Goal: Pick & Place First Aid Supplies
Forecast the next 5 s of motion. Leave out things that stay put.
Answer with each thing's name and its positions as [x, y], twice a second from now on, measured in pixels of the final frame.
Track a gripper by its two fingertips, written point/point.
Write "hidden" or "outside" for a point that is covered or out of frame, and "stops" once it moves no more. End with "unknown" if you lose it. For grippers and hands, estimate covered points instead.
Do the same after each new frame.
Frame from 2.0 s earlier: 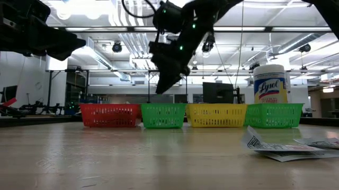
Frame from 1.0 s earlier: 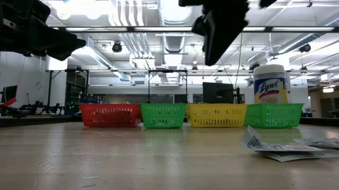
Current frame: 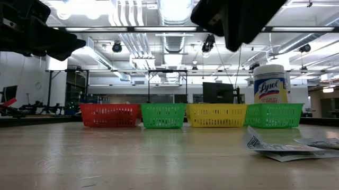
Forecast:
white and red packet: [282, 145] [282, 145] [282, 146] [282, 147] [281, 147] [278, 143] [235, 101] [196, 72] [178, 69] [162, 68] [159, 75]
robot's right gripper: [247, 38]/[237, 44] [260, 74]/[240, 81] [267, 132]/[243, 131] [271, 145]/[250, 143] [265, 147]/[255, 146] [255, 138]/[253, 138] [236, 96]/[236, 96] [165, 47]/[165, 47] [157, 54]/[157, 54] [163, 62]/[163, 62] [159, 72]/[159, 72]

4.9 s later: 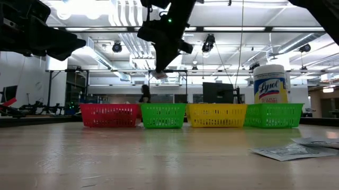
white and red packet: [159, 74] [160, 80] [161, 96] hidden hidden hidden hidden hidden hidden hidden hidden
robot's right gripper: [160, 70]/[160, 70] [159, 76]/[159, 76] [162, 94]/[162, 94] [168, 106]/[168, 106] [170, 108]/[170, 108] [166, 107]/[168, 107] [173, 89]/[176, 91] [209, 61]/[207, 64] [275, 32]/[269, 37] outside/[333, 63] outside

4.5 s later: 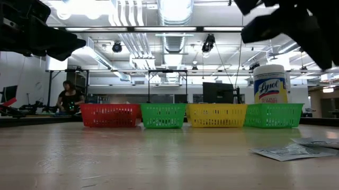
gray and tan packet: [323, 143] [323, 143] [324, 142] [324, 142] [325, 141] [326, 141] [314, 130] [256, 76] [196, 41] [178, 61] [164, 69]
robot's right gripper: outside/[333, 63] outside outside outside outside outside outside [319, 89]/[319, 89] [206, 44]/[206, 44] [187, 63]/[187, 63] [174, 71]/[174, 71]

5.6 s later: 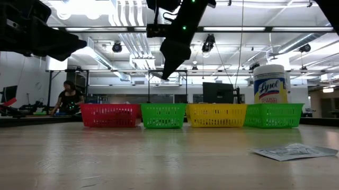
gray and tan packet: [159, 77] [159, 79] [159, 83] [160, 93] hidden hidden hidden hidden hidden hidden hidden
robot's right gripper: [165, 77]/[165, 77] [165, 81]/[165, 81] [166, 84]/[166, 84] [168, 94]/[168, 94] [169, 109]/[169, 109] [169, 110]/[169, 110] [171, 98]/[170, 98] [180, 54]/[179, 57] [214, 20]/[208, 26] [286, 29]/[275, 37] [330, 78]/[315, 82]

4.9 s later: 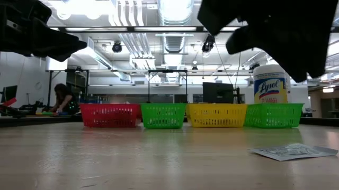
robot's right gripper: [320, 71]/[307, 75] outside [315, 74]/[313, 82] [310, 88]/[319, 97] [307, 106]/[317, 113] [315, 132]/[325, 137] [315, 149]/[324, 153] [306, 147]/[315, 150] [307, 135]/[316, 136] [306, 144]/[314, 145] [297, 140]/[301, 137]

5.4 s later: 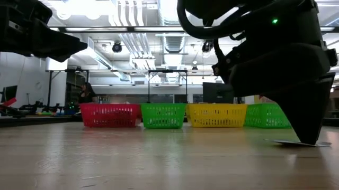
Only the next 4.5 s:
silver printed packet: [298, 143] [295, 144] [294, 145] [294, 145] [295, 144] [295, 145] [292, 147] [292, 146] [292, 143] [283, 143]
robot's right gripper: [311, 144]/[313, 140] [307, 138]/[308, 134] [309, 128]/[311, 125] [311, 130]/[313, 124] [306, 132]/[309, 125] [314, 151]/[316, 144] [325, 172]/[325, 167] [322, 168]/[322, 167] [305, 141]/[305, 141] [300, 136]/[300, 136]

